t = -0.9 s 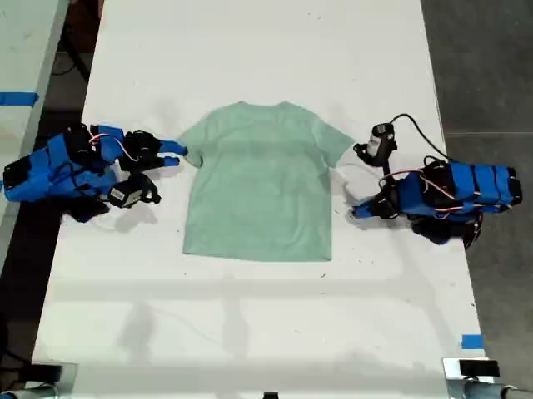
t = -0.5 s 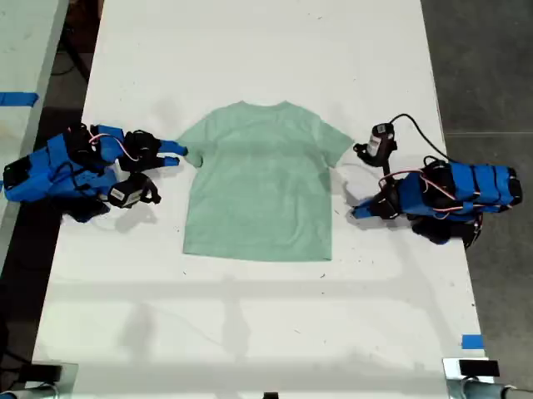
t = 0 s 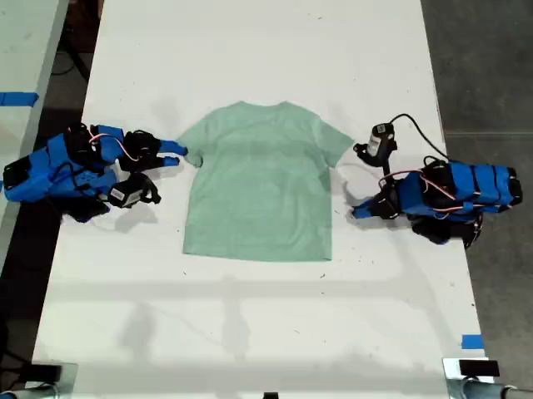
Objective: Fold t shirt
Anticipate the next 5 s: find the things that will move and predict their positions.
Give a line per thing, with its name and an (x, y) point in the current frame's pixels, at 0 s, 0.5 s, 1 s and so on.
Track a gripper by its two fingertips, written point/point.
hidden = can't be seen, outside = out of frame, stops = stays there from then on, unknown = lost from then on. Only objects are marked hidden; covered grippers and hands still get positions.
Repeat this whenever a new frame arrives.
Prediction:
robot's right gripper: (357, 212)/(356, 213) (357, 212)/(356, 213) (353, 208)/(349, 206) (366, 144)/(347, 137) (360, 140)/(345, 132) (358, 140)/(355, 138) (341, 132)/(340, 132) (294, 126)/(293, 126) (254, 173)/(238, 176) (306, 136)/(289, 133) (349, 189)/(348, 189)

